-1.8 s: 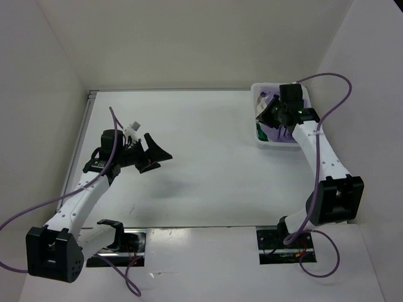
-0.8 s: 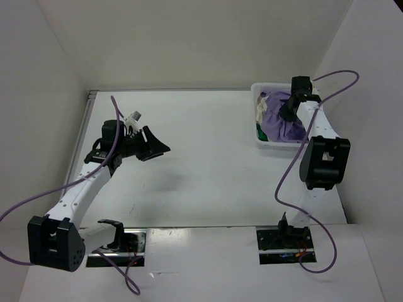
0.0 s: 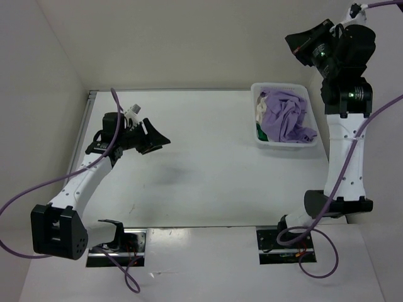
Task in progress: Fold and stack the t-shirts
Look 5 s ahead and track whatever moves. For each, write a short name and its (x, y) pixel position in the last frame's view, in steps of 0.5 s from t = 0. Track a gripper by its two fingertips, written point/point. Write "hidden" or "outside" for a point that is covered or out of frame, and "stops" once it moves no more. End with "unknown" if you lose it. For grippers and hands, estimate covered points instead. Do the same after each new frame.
purple t-shirt: (286, 117) (286, 117) (286, 117) (286, 114) (279, 98) (221, 131) (198, 152) (201, 161) stops
robot's left gripper: (163, 146)/(170, 141) (162, 146)/(169, 141) (162, 149)/(170, 144) (162, 149)/(170, 144) (160, 148)/(168, 142) (140, 149)/(147, 139) (135, 151)/(142, 141) (173, 147)/(183, 144) (180, 145)/(192, 145) (189, 144)/(194, 144) (195, 140)/(195, 140)
robot's right gripper: (288, 38)/(288, 38) (277, 104)/(282, 108) (284, 107)/(289, 110) (283, 113)/(283, 113) (278, 44)/(278, 44) (222, 31)/(222, 31) (228, 129)/(232, 132) (220, 163)/(220, 163) (221, 171)/(229, 174) (221, 175)/(229, 178) (222, 175)/(222, 175)

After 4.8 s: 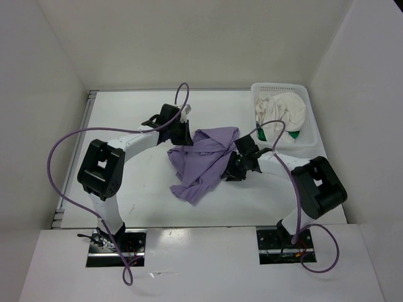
purple t-shirt: (201, 161) (201, 161) (193, 159) (187, 157) (187, 157) (188, 157) (179, 143) (144, 127) (138, 137) (141, 142) (141, 142)
robot's left gripper: (193, 144)/(193, 144) (191, 141)/(191, 141) (153, 85)/(153, 85) (147, 127)/(150, 126) (146, 150)/(157, 142) (152, 142)/(152, 142) (138, 110)/(138, 110) (107, 62)/(107, 62) (107, 77)/(107, 77) (111, 92)/(111, 92) (114, 95)/(114, 95)
robot's right gripper: (222, 177)/(226, 179) (220, 167)/(220, 167) (225, 147)/(228, 148) (209, 172)/(219, 175) (211, 178)/(218, 181) (210, 187)/(210, 187) (213, 152)/(213, 152) (219, 88)/(219, 88) (212, 128)/(212, 128) (198, 132)/(207, 135) (194, 126)/(198, 129)

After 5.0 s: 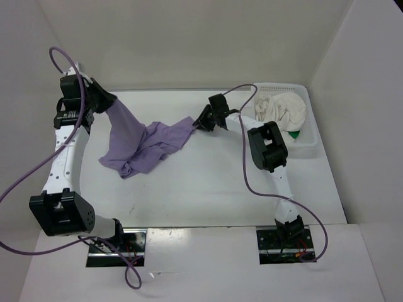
purple t-shirt: (141, 142) (141, 142) (155, 141) (172, 131) (159, 119) (154, 133) (159, 142) (163, 148) (163, 148) (163, 148) (165, 142)
robot's left gripper: (115, 96)/(115, 96) (113, 96)/(113, 96) (116, 94)/(116, 94) (113, 77)/(113, 77) (88, 44)/(88, 44) (111, 87)/(111, 87) (109, 121)/(121, 110) (115, 172)/(118, 165) (114, 184)/(115, 177) (113, 187)/(115, 180) (113, 180)/(113, 180)
robot's right gripper: (193, 125)/(197, 128) (196, 125)/(196, 125) (214, 117)/(214, 117) (239, 130)/(239, 130) (244, 93)/(244, 93) (242, 136)/(242, 136) (238, 140)/(238, 140) (236, 150)/(236, 150) stops

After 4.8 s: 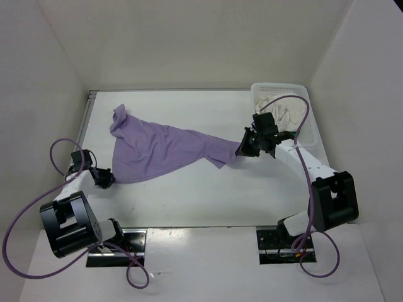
purple t-shirt: (163, 148) (170, 132) (177, 115) (190, 101) (176, 114) (180, 97) (183, 110) (181, 139) (181, 137) (181, 132) (181, 129)
robot's left gripper: (113, 180)/(113, 179) (111, 167)/(111, 167) (79, 58)/(79, 58) (60, 26)/(60, 26) (95, 74)/(95, 74) (60, 27)/(60, 27) (96, 110)/(96, 110) (102, 158)/(102, 158) (105, 157)/(105, 157) (103, 141)/(103, 141) (105, 141)/(105, 141)
robot's right gripper: (236, 153)/(236, 153) (235, 142)/(235, 142) (250, 54)/(250, 54) (300, 1)/(300, 1) (245, 46)/(245, 46) outside (248, 124)/(248, 124) (245, 181)/(245, 181) (242, 156)/(242, 156) (240, 128)/(240, 128) (237, 113)/(237, 113)

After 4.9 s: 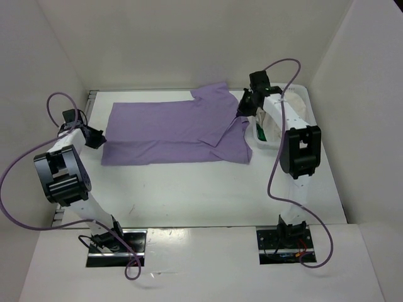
purple t-shirt: (181, 129) (180, 129) (180, 128) (178, 129) (172, 131) stops
robot's left gripper: (105, 140)/(105, 140) (100, 146)/(103, 138) (102, 167)/(105, 161) (107, 162)/(107, 161) (93, 166)/(93, 166) (93, 165)/(93, 165) (93, 165)/(93, 165) (96, 165)/(96, 165) (95, 165)/(98, 157) (144, 151)/(148, 148) (167, 159)/(172, 156)
robot's right gripper: (237, 114)/(237, 114) (232, 102)/(235, 103) (242, 133)/(242, 133) (241, 153)/(246, 156) (242, 156)/(248, 159) (231, 152)/(236, 155) (234, 153)/(235, 154) (236, 142)/(236, 142) (237, 142)/(239, 143) (236, 153)/(236, 153) (243, 163)/(243, 163)

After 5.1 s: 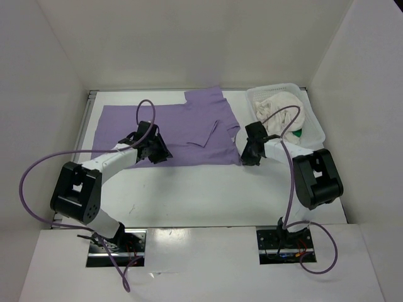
purple t-shirt: (170, 133) (170, 133) (170, 133) (170, 133) (170, 133) (170, 133) (170, 133) (170, 133) (170, 133) (173, 135) (186, 148)
white plastic laundry basket: (285, 117) (284, 118) (293, 115) (300, 113) stops
cream t-shirt: (281, 116) (280, 117) (287, 114) (295, 113) stops
green t-shirt: (281, 132) (280, 133) (289, 131) (296, 130) stops
robot's left gripper: (167, 159)/(172, 156) (177, 154)/(181, 152) (181, 152)/(185, 151) (182, 154)/(185, 153) (183, 155)/(187, 154) (183, 157)/(187, 155) (184, 157)/(187, 156) (181, 158)/(184, 157) (181, 157)/(184, 155) (186, 165)/(188, 164) (182, 183)/(187, 182)
robot's right gripper: (243, 164)/(243, 164) (239, 147)/(243, 149) (244, 130)/(244, 130) (239, 120)/(243, 123) (205, 139)/(208, 141) (203, 144)/(207, 146) (201, 141)/(201, 141) (189, 121)/(193, 122) (209, 146)/(209, 146) (218, 159)/(218, 159) (231, 179)/(231, 179)

